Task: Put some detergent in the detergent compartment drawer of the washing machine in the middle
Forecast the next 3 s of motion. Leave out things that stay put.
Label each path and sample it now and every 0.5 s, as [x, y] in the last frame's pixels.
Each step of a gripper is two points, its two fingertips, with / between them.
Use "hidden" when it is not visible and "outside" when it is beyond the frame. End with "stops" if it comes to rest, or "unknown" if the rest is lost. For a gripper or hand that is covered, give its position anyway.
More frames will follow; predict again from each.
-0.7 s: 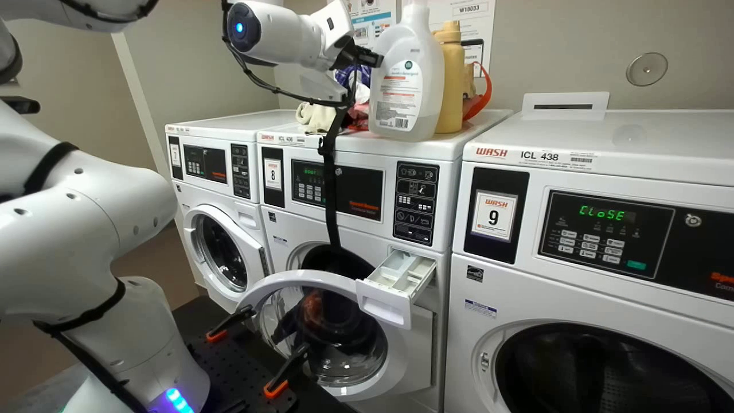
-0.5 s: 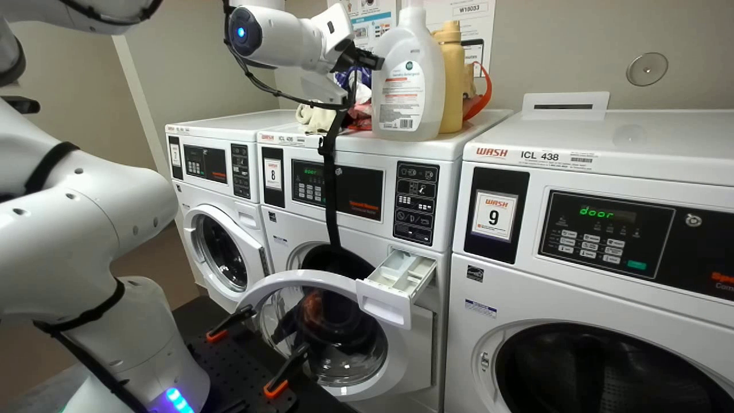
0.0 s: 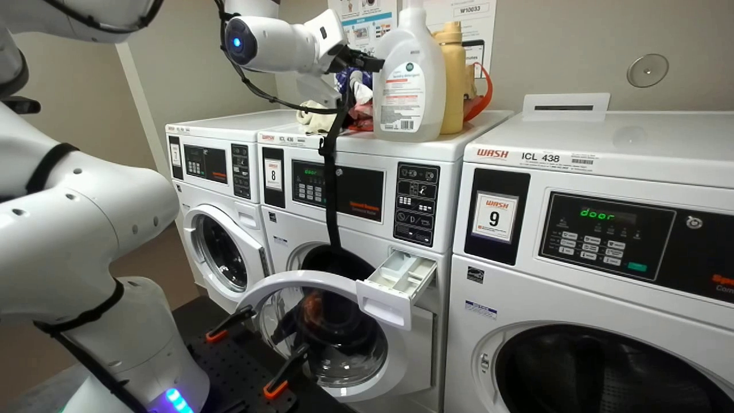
gripper: [382, 64]/[360, 56] [390, 56]/[365, 47] [393, 58]/[369, 45] [391, 67]/[370, 50] [357, 52]/[340, 28] [325, 31]/[310, 3] [308, 11]/outside

